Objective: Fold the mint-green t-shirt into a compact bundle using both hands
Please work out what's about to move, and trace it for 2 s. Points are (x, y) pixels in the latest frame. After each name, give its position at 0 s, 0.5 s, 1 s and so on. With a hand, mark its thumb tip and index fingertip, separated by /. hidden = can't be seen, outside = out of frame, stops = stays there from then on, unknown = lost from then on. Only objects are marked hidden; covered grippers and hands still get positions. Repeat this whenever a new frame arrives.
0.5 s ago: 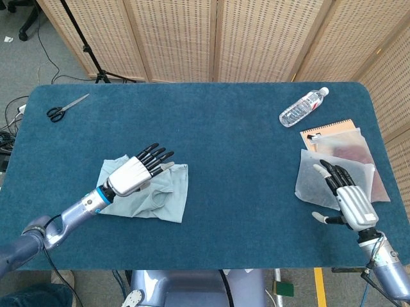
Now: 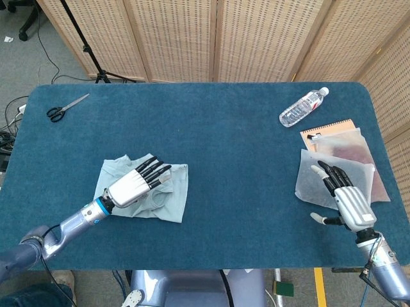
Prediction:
left robot hand: (146, 195)/(170, 176) (161, 205)/(191, 191) (163, 207)/(193, 193) (157, 204)/(185, 189) (139, 196)/(164, 174)

